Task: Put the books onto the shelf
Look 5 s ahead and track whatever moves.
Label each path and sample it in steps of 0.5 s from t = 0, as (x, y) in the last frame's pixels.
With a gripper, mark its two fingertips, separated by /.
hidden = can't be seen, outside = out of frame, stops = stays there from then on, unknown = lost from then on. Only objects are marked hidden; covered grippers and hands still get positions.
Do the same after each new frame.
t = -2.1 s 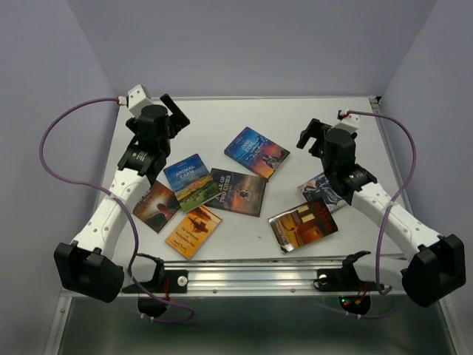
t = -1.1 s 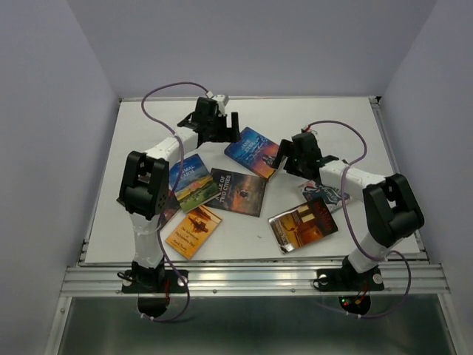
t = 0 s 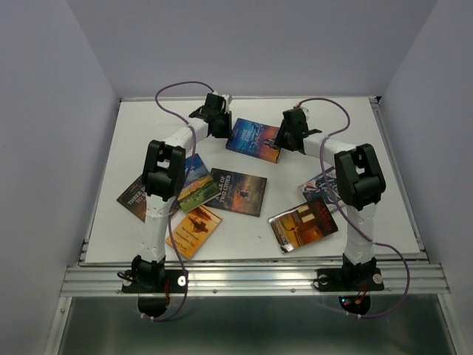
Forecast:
blue and green Animal Farm book: (192, 183) (192, 183) (192, 183) (192, 183) (192, 183) (192, 183) (192, 182) (193, 180) (192, 179) (194, 175) (204, 161)
robot's left gripper: (230, 137)/(233, 137) (228, 133)/(231, 133) (223, 134)/(230, 133) (187, 122)/(210, 114) (171, 181)/(190, 167) (169, 193)/(185, 177) (171, 194)/(186, 179) (174, 189)/(188, 174) (174, 190)/(189, 176) (173, 186)/(189, 172) (162, 142)/(182, 133)
robot's right gripper: (275, 142)/(282, 145) (272, 132)/(280, 134) (267, 132)/(282, 135) (263, 129)/(284, 129) (228, 169)/(242, 159) (207, 169)/(219, 160) (196, 174)/(209, 167) (200, 175)/(206, 173) (201, 174)/(202, 174) (198, 167)/(200, 167) (212, 153)/(213, 152)

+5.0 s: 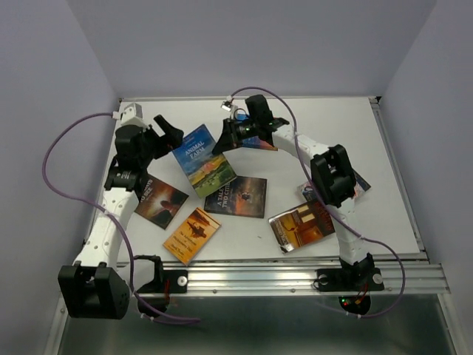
blue and green Animal Farm book: (204, 160) (227, 167) (236, 167) (237, 163) (243, 157) (245, 138) (245, 116) (248, 116) (251, 121) (253, 126) (255, 126)
robot's left gripper: (162, 142)/(182, 132) (189, 111)/(207, 120) (210, 133)/(219, 141) (221, 145)/(224, 147) (227, 144)/(227, 144) (228, 133)/(228, 134) (228, 108)/(228, 107) (231, 109)/(232, 109) (234, 116)/(235, 116) (234, 121)/(236, 120) (234, 124)/(241, 120)
robot's right gripper: (212, 153)/(213, 152) (238, 153)/(239, 152) (244, 156)/(244, 155) (244, 152)/(244, 151) (246, 148)/(249, 143) (257, 116)/(278, 108) (299, 102)/(324, 109) (302, 103)/(326, 111) (300, 108)/(324, 117) (297, 111)/(320, 120) (293, 112)/(315, 121)

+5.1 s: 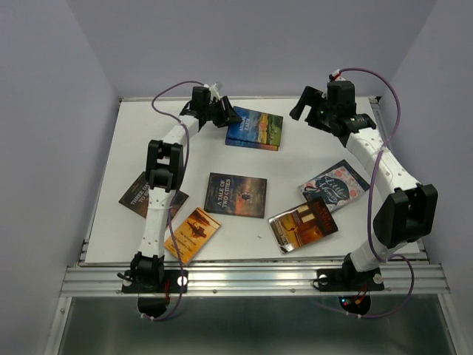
robot's left gripper: (234, 123)/(241, 120) (220, 124)/(236, 118) (212, 125)/(228, 118) (216, 124)/(232, 118) (222, 125)/(238, 120) (223, 125)/(239, 119) (225, 130)/(240, 125) (207, 122)/(226, 116) (211, 184)/(231, 178) (230, 218)/(250, 213) (237, 208)/(257, 201)
robot's right gripper: (293, 112)/(315, 121) (291, 116)/(313, 124) (295, 128)/(318, 134) (288, 135)/(310, 135) (283, 135)/(304, 135) (280, 136)/(301, 136) (289, 134)/(310, 136) (283, 135)/(304, 130) (247, 165)/(262, 150) (251, 155)/(269, 149) (249, 167)/(263, 159)

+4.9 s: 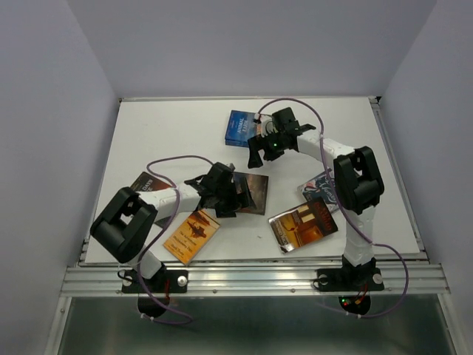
dark A Tale of Two Cities book: (237, 192) (241, 177) (241, 178) (241, 178) (245, 177) (250, 176) (253, 176) (248, 179) (243, 175) (243, 166) (243, 150)
robot's left gripper: (235, 213)/(255, 207) (231, 196)/(251, 189) (203, 179)/(223, 170) (207, 174)/(226, 166) (218, 175)/(234, 170) (224, 175)/(236, 170) (242, 173)/(250, 168) (240, 187)/(249, 183) (233, 185)/(236, 183) (233, 172)/(237, 172) (235, 156)/(237, 156)
robot's right gripper: (249, 167)/(263, 159) (255, 162)/(274, 157) (265, 167)/(287, 169) (258, 181)/(275, 187) (256, 182)/(270, 188) (262, 182)/(275, 188) (261, 181)/(273, 188) (258, 179)/(271, 185) (252, 181)/(265, 187) (263, 161)/(278, 166) (260, 157)/(264, 160)

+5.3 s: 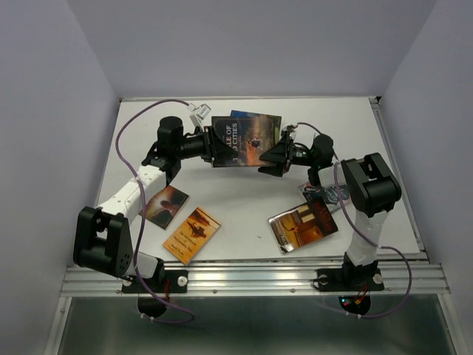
dark A Tale of Two Cities book: (244, 141) (243, 144) (242, 147) (244, 139) (249, 128) (246, 127) (245, 133) (246, 133) (248, 126) (249, 121) (251, 117)
robot's left gripper: (235, 151)/(238, 152) (234, 158)/(236, 158) (224, 152)/(236, 150) (197, 144)/(209, 141) (205, 146)/(214, 147) (215, 145)/(224, 143) (225, 138)/(225, 136) (227, 142)/(226, 139) (229, 130)/(230, 129) (235, 111)/(236, 110) (237, 111)/(239, 109)
robot's right gripper: (259, 157)/(258, 169) (259, 150)/(257, 157) (260, 149)/(259, 152) (264, 140)/(264, 140) (264, 132)/(266, 133) (263, 133)/(263, 134) (261, 134)/(261, 136) (260, 133)/(264, 137) (266, 129)/(277, 135) (307, 120)/(322, 132) (315, 122)/(332, 135)

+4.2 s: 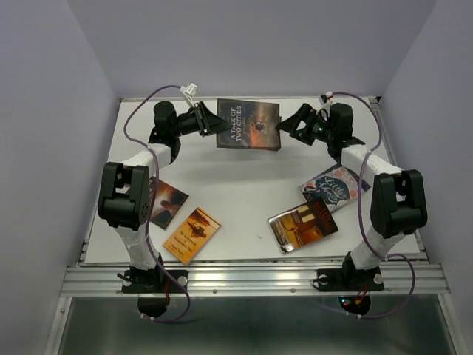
brown Three Days to See book: (154, 200) (154, 200) (154, 200) (154, 200) (154, 200) (154, 200) (154, 200) (154, 200) (154, 199) (157, 195) (174, 176)
robot's left gripper: (231, 124)/(232, 124) (237, 111)/(238, 110) (237, 113)/(239, 112) (238, 119)/(240, 117) (238, 122)/(240, 121) (236, 122)/(247, 118) (221, 118)/(237, 114) (185, 123)/(206, 116) (148, 213)/(161, 193) (143, 215)/(153, 194) (182, 186)/(190, 177)
robot's right gripper: (279, 125)/(292, 133) (313, 119)/(329, 132) (315, 123)/(332, 136) (315, 124)/(332, 137) (312, 124)/(329, 137) (311, 125)/(327, 138) (309, 127)/(325, 139) (271, 141)/(292, 140) (252, 148)/(271, 143) stops

